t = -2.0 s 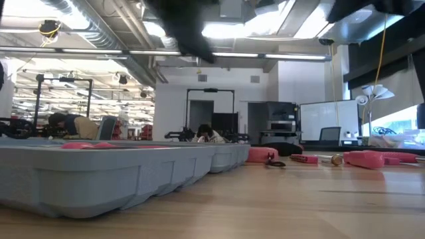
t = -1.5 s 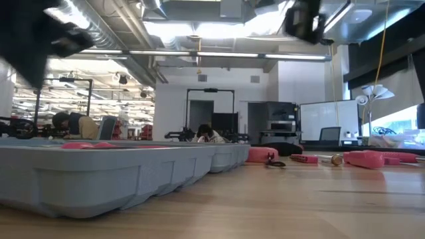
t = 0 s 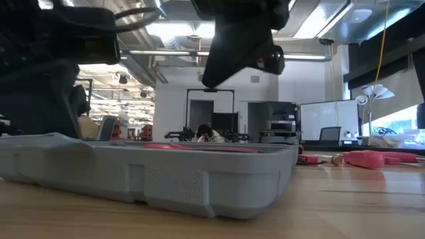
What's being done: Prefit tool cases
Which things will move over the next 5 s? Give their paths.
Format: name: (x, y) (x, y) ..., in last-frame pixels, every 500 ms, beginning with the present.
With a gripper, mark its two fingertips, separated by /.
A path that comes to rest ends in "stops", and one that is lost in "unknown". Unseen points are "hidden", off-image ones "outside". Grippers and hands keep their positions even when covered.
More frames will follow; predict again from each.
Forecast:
gray plastic tool case: (149, 171) (149, 171) (144, 167) (143, 166) (129, 166) (133, 166) (167, 163) (163, 164) (163, 164) (173, 162) (183, 161)
pink and black pliers: (198, 150) (198, 150) (198, 149) (198, 149) (181, 149) (174, 149) (174, 148) (173, 148) (173, 148) (174, 148) (177, 147)
robot's left gripper: (82, 162)/(82, 162) (85, 146)/(85, 146) (87, 144)/(87, 144) (90, 144)/(90, 144) (114, 143)/(114, 143) (73, 151)/(73, 151) (116, 149)/(116, 149) (135, 125)/(135, 125) (112, 158)/(112, 158) (131, 149)/(131, 149) (142, 149)/(142, 149)
robot's right gripper: (210, 86)/(210, 86) (244, 137)/(244, 137) (202, 122)/(202, 122) (223, 145)/(223, 145) (211, 163)/(211, 163) (207, 162)/(207, 162) (207, 163)/(207, 163) (194, 143)/(194, 143) (193, 142)/(193, 142) stops

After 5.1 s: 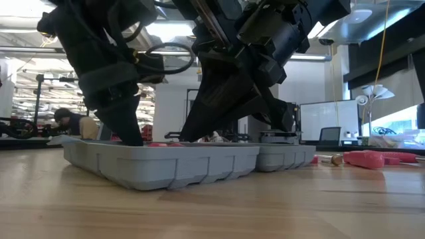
gray plastic tool case: (185, 161) (155, 168) (147, 174) (175, 176) (189, 180) (205, 186) (203, 190) (151, 190) (156, 191) (156, 191) (167, 190)
pink and black pliers: (178, 147) (165, 148) (177, 149) (215, 149) (219, 150) (229, 151) (248, 152) (189, 154) (176, 155) (176, 155) (185, 155)
robot's left gripper: (142, 152)/(142, 152) (81, 167)/(81, 167) (94, 153)/(94, 153) (91, 158)/(91, 158) (99, 159)/(99, 159) (138, 142)/(138, 142) (151, 135)/(151, 135) (206, 6)/(206, 6) (98, 59)/(98, 59) (49, 131)/(38, 127) (75, 150)/(22, 137)
robot's right gripper: (191, 139)/(191, 139) (194, 151)/(194, 151) (183, 154)/(183, 154) (197, 133)/(197, 133) (223, 169)/(223, 169) (216, 183)/(216, 183) (217, 184)/(217, 184) (160, 126)/(160, 126) (186, 110)/(186, 110) (198, 107)/(198, 107) (203, 111)/(203, 111)

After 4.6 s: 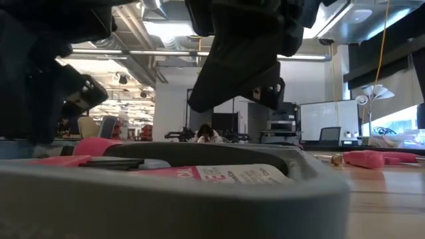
gray plastic tool case: (156, 191) (170, 189) (183, 187) (207, 186) (244, 185) (188, 185) (203, 187) (169, 189) (187, 187) (207, 183) (233, 183)
pink and black pliers: (176, 155) (187, 154) (198, 153) (220, 153) (264, 153) (228, 152) (246, 153) (179, 144) (172, 138) (181, 139) (203, 140)
robot's left gripper: (47, 141)/(25, 133) (81, 150)/(22, 139) (127, 148)/(93, 159) (158, 149)/(149, 156) (156, 143)/(156, 143) (81, 172)/(81, 172) (86, 198)/(86, 198) (69, 204)/(69, 204) (84, 190)/(84, 190) (112, 175)/(112, 175) (139, 166)/(139, 166)
robot's right gripper: (200, 109)/(200, 109) (203, 111)/(203, 111) (197, 112)/(197, 112) (191, 111)/(191, 111) (240, 102)/(240, 102) (235, 118)/(235, 118) (217, 171)/(217, 171) (140, 134)/(140, 134) (147, 100)/(147, 100) (182, 55)/(184, 58) (173, 66)/(202, 115)

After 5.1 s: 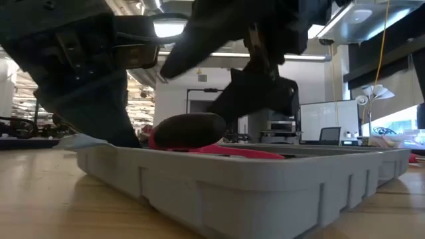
gray plastic tool case: (238, 183) (242, 183) (238, 181) (199, 172) (185, 168) (184, 168) (184, 168) (152, 164) (111, 158) (73, 156) (49, 156)
pink and black pliers: (207, 140) (211, 140) (215, 141) (197, 139) (179, 116) (228, 81) (297, 70) (295, 81) (275, 95) (260, 127) (250, 151)
robot's left gripper: (143, 165)/(143, 165) (152, 162)/(152, 162) (117, 150)/(117, 150) (68, 125)/(68, 125) (48, 123)/(48, 123) (50, 116)/(50, 116) (208, 91)/(208, 91) (184, 155)/(184, 155) (108, 165)/(108, 165) (52, 164)/(52, 164) (39, 147)/(39, 147)
robot's right gripper: (171, 83)/(204, 129) (159, 120)/(194, 153) (151, 139)/(189, 162) (173, 156)/(187, 163) (167, 126)/(172, 129) (227, 74)/(229, 75) (302, 63)/(304, 64) (309, 70)/(311, 71) (269, 83)/(271, 85) (237, 127)/(240, 130) (219, 133)/(234, 147)

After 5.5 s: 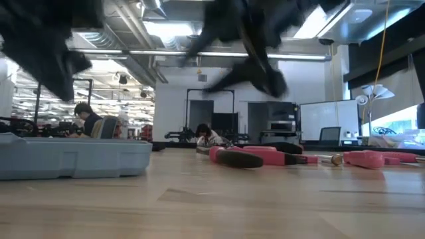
gray plastic tool case: (46, 157) (46, 157) (80, 162) (127, 162) (142, 160) (140, 160) (142, 159) (145, 158) (145, 157) (141, 158) (138, 158)
pink and black pliers: (247, 156) (247, 156) (247, 156) (258, 156) (266, 157) stops
robot's left gripper: (70, 102)/(70, 102) outside outside (84, 162)/(84, 162) (107, 149)/(107, 149) (110, 150)/(110, 150) (114, 149)/(114, 149) (123, 149)/(123, 149) (116, 150)/(116, 150) (106, 149)/(106, 149) (110, 147)/(110, 147)
robot's right gripper: (182, 68)/(203, 95) (142, 46)/(156, 76) (127, 54)/(143, 84) (157, 74)/(158, 96) (168, 141)/(166, 145) (150, 160)/(147, 158) (157, 171)/(151, 164) (151, 126)/(151, 126) (215, 112)/(215, 112) (225, 141)/(225, 141) (211, 153)/(211, 153)

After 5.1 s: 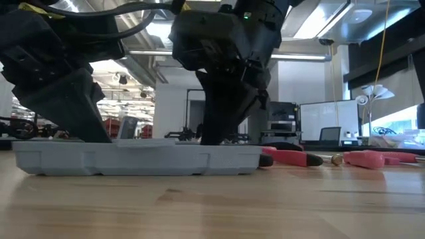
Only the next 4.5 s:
gray plastic tool case: (137, 158) (134, 159) (130, 161) (120, 161) (107, 160) (104, 160) (111, 160) (118, 161) stops
pink and black pliers: (266, 157) (266, 157) (266, 157) (266, 157) (266, 157) (266, 157) (266, 157) (267, 157) (271, 157) (275, 158)
robot's left gripper: (110, 147)/(110, 147) (122, 165)/(122, 165) (117, 169)/(117, 169) (118, 169)/(118, 169) (130, 106)/(130, 106) (74, 136)/(74, 136) (73, 180)/(73, 180) (68, 183)/(68, 183) (73, 182)/(73, 182) (77, 179)/(77, 179)
robot's right gripper: (210, 153)/(210, 153) (158, 127)/(158, 127) (215, 143)/(215, 143) (207, 151)/(207, 151) (177, 115)/(177, 115) (186, 113)/(186, 113) (193, 142)/(193, 142) (204, 153)/(204, 153) (189, 129)/(189, 129) (199, 135)/(199, 135)

